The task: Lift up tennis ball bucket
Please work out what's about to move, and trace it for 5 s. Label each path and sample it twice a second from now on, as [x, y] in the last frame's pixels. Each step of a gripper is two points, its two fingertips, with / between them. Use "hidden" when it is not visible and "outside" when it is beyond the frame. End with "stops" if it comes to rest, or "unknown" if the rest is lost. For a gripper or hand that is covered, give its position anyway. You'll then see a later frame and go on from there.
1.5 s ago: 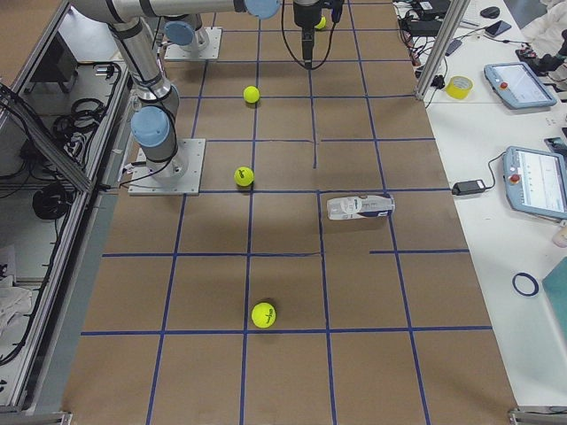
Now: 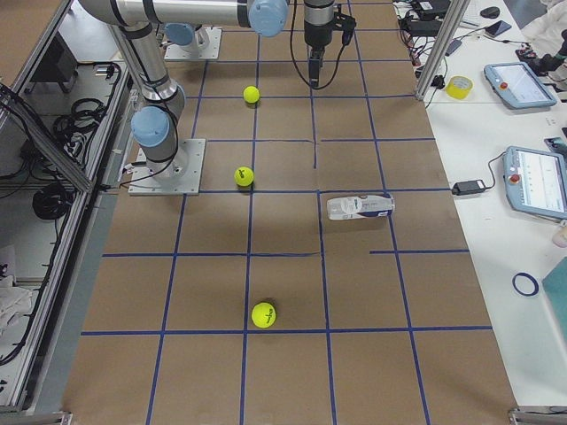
clear tennis ball can with white label: [361, 207] [361, 207] [361, 207] [361, 207] [361, 207] [361, 207] [361, 207] [360, 207] [360, 206] [359, 200] [362, 172]
robot's right gripper: [320, 69]/[315, 87] [331, 90]/[327, 109] [351, 123]/[348, 144] [374, 153]/[377, 173] [376, 171]/[380, 191] [378, 184]/[382, 204] [383, 195]/[387, 215] [384, 193]/[389, 214] [382, 197]/[388, 216] [385, 193]/[390, 209] [388, 157]/[399, 171]

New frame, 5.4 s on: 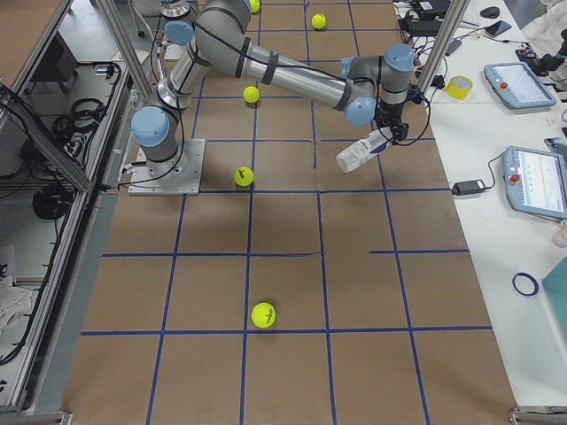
clear tennis ball can with white label: [364, 150] [367, 129] [366, 118] [363, 112] [358, 105] [352, 99] [347, 95] stops
robot's left gripper: outside outside outside outside outside outside outside outside outside/[314, 8] [320, 31]/[322, 35] [329, 50]/[334, 47]
robot's right gripper: [381, 132]/[394, 144] [371, 110]/[389, 117] [362, 96]/[381, 98] [353, 96]/[371, 96] [346, 89]/[364, 88] [338, 81]/[356, 80] [335, 77]/[352, 77] [332, 70]/[352, 70] [341, 65]/[363, 65] [344, 63]/[367, 71] [322, 49]/[343, 63]

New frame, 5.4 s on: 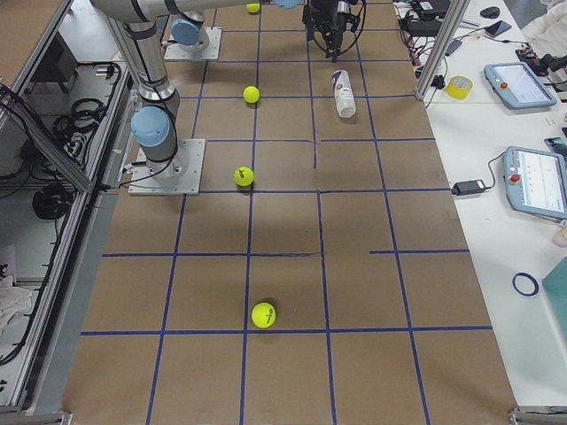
clear tennis ball can with white label: [344, 94] [345, 92] [345, 91] [346, 89] [345, 76] [343, 61] [342, 50] stops
robot's left gripper: [335, 62]/[338, 56] [339, 71]/[343, 61] [339, 79]/[341, 71] [344, 73]/[345, 72] [360, 56]/[361, 56] [351, 43]/[352, 43] [341, 41]/[341, 42] [340, 44]/[340, 45] [340, 43]/[340, 47] [341, 31]/[340, 42] outside/[331, 11]
robot's right gripper: [311, 41]/[328, 57] [302, 39]/[313, 56] [299, 41]/[303, 58] [298, 40]/[299, 58] [297, 42]/[297, 59] [295, 43]/[295, 60] stops

